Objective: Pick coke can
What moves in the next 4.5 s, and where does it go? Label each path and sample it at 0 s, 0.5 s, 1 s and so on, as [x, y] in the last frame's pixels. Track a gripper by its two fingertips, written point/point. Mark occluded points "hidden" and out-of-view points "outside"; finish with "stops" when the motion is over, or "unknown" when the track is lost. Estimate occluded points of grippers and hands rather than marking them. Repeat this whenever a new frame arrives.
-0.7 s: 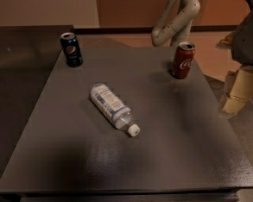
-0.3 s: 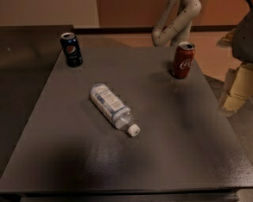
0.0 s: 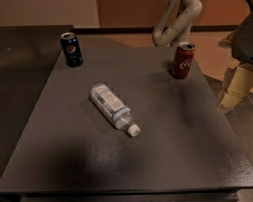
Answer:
robot gripper: [221, 109]/[219, 44] [216, 97]/[221, 40] [204, 89]/[214, 38] [191, 82]/[203, 42] [183, 76]/[192, 51] [179, 73]/[188, 51] [175, 69]/[184, 50] [171, 69]/[180, 51] [173, 66]/[180, 53] [176, 62]/[180, 53]

